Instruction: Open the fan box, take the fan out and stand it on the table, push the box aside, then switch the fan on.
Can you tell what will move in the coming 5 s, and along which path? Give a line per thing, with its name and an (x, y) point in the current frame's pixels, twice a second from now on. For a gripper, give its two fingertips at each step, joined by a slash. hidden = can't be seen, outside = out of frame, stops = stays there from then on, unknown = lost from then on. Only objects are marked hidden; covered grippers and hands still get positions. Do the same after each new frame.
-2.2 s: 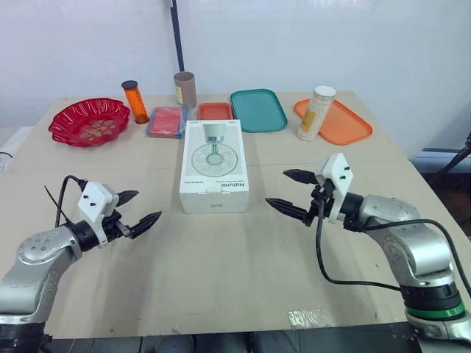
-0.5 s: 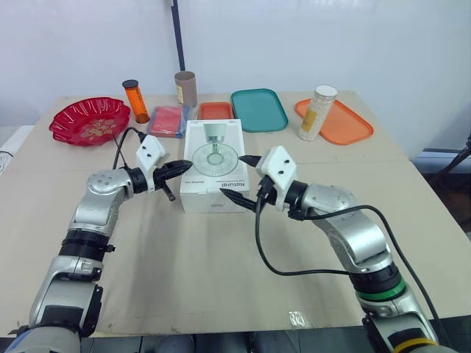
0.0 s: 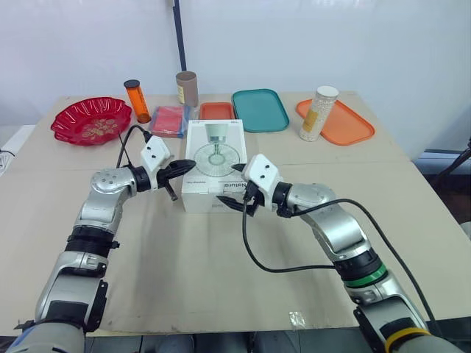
left gripper: (194, 162)/(197, 164) (196, 163)/(198, 165) (197, 163)/(200, 166) (198, 164)/(201, 166) (197, 165)/(199, 168) (197, 164)/(199, 166) (196, 165)/(197, 168) (194, 167)/(196, 170) (180, 146)/(182, 149) (196, 148)/(198, 150) (201, 168)/(203, 170)
right gripper: (231, 166)/(216, 196) (238, 168)/(221, 194) (244, 169)/(226, 193) (248, 174)/(229, 196) (241, 193)/(224, 218) (251, 210)/(236, 235) (245, 207)/(233, 234) (240, 176)/(227, 204) (238, 162)/(220, 183) (239, 165)/(220, 186) (235, 169)/(217, 192)

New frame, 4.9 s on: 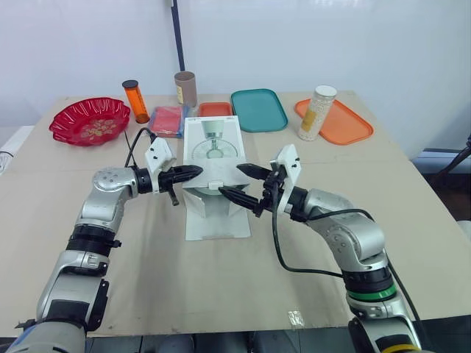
right gripper: (236, 166)/(218, 188) (230, 182)/(214, 207) (227, 193)/(224, 196) (246, 203)/(244, 205) (265, 204)/(263, 207) (256, 193)/(254, 196) (249, 188)/(247, 191) (245, 193)/(243, 196) (244, 200)/(242, 203) (241, 194)/(239, 197) (237, 179)/(236, 182)

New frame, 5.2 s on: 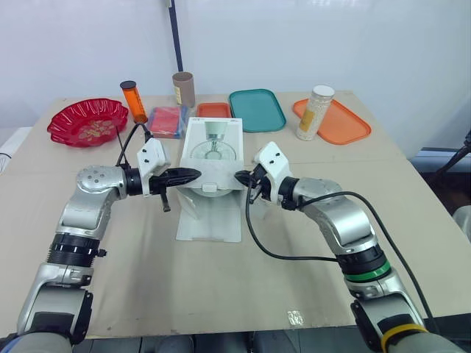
left gripper: (199, 171)/(201, 174) (182, 188)/(184, 191) (173, 194)/(174, 197) (174, 185)/(176, 188) (175, 182)/(177, 185) (176, 184)/(177, 187) (181, 170)/(183, 173) (199, 190)/(203, 193) (209, 211)/(212, 213) (210, 208)/(213, 209) (213, 198)/(215, 199)

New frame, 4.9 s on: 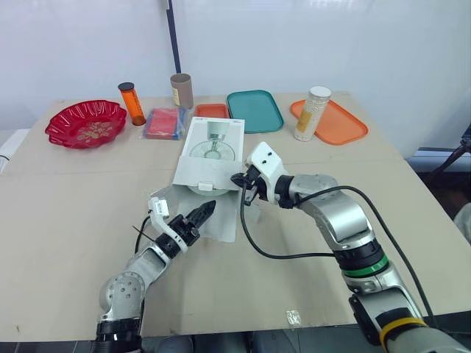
mint green desk fan: (212, 166) (212, 166) (213, 166) (213, 165) (213, 165) (213, 165) (213, 165) (213, 165) (212, 167) (210, 170) (206, 182)
left gripper: (213, 201)/(216, 201) (213, 191)/(214, 194) (215, 189)/(216, 193) (218, 189)/(218, 193) (217, 190)/(218, 193) (217, 188)/(217, 193) (218, 188)/(217, 193) (218, 188)/(217, 193) (214, 190)/(214, 194) (210, 194)/(211, 197) (202, 209)/(203, 212)

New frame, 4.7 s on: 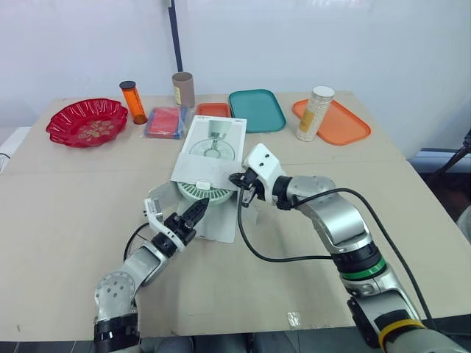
mint green desk fan: (209, 174) (204, 188) (204, 190) (206, 190) (205, 197) (202, 207) (198, 214) (194, 220) stops
left gripper: (208, 198)/(209, 200) (198, 217)/(199, 219) (197, 204)/(195, 211) (196, 200)/(195, 205) (192, 209)/(192, 214) (184, 226)/(185, 230) (172, 239)/(173, 242) (160, 252)/(161, 254) (119, 225)/(137, 233) (121, 210)/(145, 233) (124, 205)/(143, 236)
right gripper: (230, 175)/(228, 178) (229, 176)/(227, 179) (227, 176)/(226, 179) (228, 176)/(226, 179) (228, 176)/(226, 179) (226, 176)/(225, 179) (223, 175)/(221, 178) (219, 175)/(218, 178) (211, 169)/(210, 172) (213, 164)/(210, 167) (233, 196)/(232, 200)

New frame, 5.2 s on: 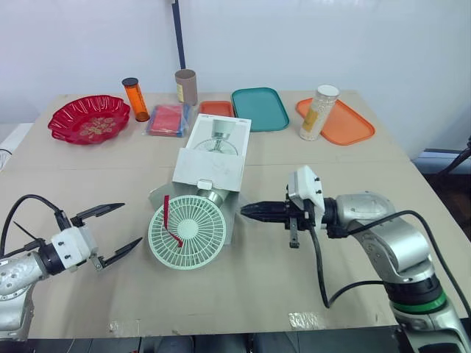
mint green desk fan: (194, 220) (194, 220) (194, 220) (193, 219) (192, 222) (189, 229) (184, 237) (179, 244) (170, 232) (148, 214) (125, 193)
left gripper: (125, 204)/(143, 238) (142, 205)/(153, 237) (161, 212)/(164, 241) (171, 213)/(167, 238) (173, 216)/(166, 235) (169, 225)/(162, 244) (161, 234)/(155, 256) (153, 240)/(148, 267) (140, 228)/(142, 260) (111, 216)/(129, 248) (83, 205)/(116, 224)
right gripper: (241, 209)/(240, 213) (241, 210)/(240, 214) (241, 210)/(239, 214) (241, 208)/(239, 212) (240, 208)/(239, 212) (238, 209)/(237, 212) (235, 208)/(234, 211) (232, 206)/(231, 209) (230, 205)/(229, 209) stops

